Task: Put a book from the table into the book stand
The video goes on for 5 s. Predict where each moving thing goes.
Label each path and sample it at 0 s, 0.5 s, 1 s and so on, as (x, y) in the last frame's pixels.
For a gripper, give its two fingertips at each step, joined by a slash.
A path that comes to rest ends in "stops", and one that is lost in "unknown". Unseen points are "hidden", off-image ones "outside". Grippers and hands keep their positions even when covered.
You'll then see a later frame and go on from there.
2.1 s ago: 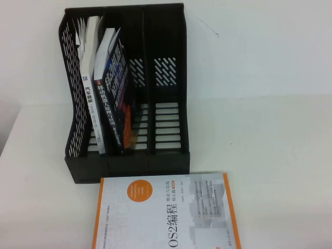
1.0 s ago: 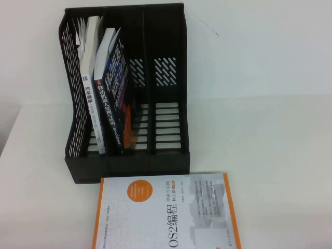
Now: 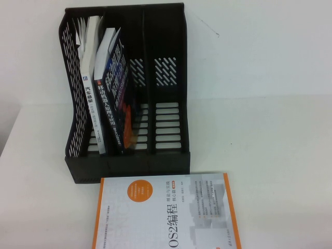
white ROS2 book with orange edges: (167, 224) (167, 224) (167, 224) (167, 224) (167, 224) (167, 224) (167, 224) (167, 224) (167, 224) (155, 223) (148, 220)
robot's left gripper: outside outside outside outside (14, 229)/(14, 229) (64, 220)/(64, 220) (74, 224)/(74, 224) (69, 214)/(82, 204) (65, 210)/(79, 201) (65, 210)/(79, 201) (53, 224)/(65, 211)
robot's right gripper: outside outside outside outside outside (307, 214)/(307, 214) (278, 218)/(279, 218) (254, 217)/(254, 217) (244, 218)/(244, 218) (224, 217)/(224, 217) (218, 212)/(218, 212)

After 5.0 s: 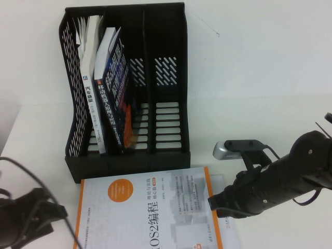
white ROS2 book with orange edges: (148, 220) (139, 221) (133, 224) (133, 223) (131, 219) (126, 210) (120, 201) (99, 120) (80, 35) (111, 37) (130, 48)
robot's left gripper: (53, 224)/(65, 211) (51, 236)/(65, 217) (49, 238)/(64, 217) (66, 240)/(79, 221) (76, 235)/(80, 226) (77, 215)/(80, 209) (68, 189)/(72, 185) (46, 101)/(50, 96) outside outside outside
robot's right gripper: (218, 212)/(218, 212) (210, 215)/(210, 215) (204, 217)/(204, 217) (204, 217)/(204, 217) (203, 217)/(204, 217) (214, 209)/(214, 208) (257, 195)/(257, 194) (268, 196)/(269, 196) (269, 206)/(269, 206) (267, 210)/(267, 210) (274, 234)/(275, 234)

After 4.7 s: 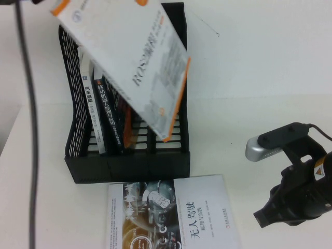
white ROS2 book with orange edges: (132, 43) (128, 52) (126, 44) (139, 55) (152, 76) (163, 83) (176, 85) stops
robot's left gripper: outside outside outside (108, 0)/outside (138, 22)/(143, 20) (132, 22)/(147, 19) outside outside (15, 198)/(16, 198) (40, 245)/(40, 245) outside
robot's right gripper: (268, 214)/(269, 214) (275, 241)/(275, 241) (272, 237)/(272, 237) (271, 237)/(272, 237) (269, 237)/(269, 237) (272, 232)/(272, 232) outside outside outside outside outside

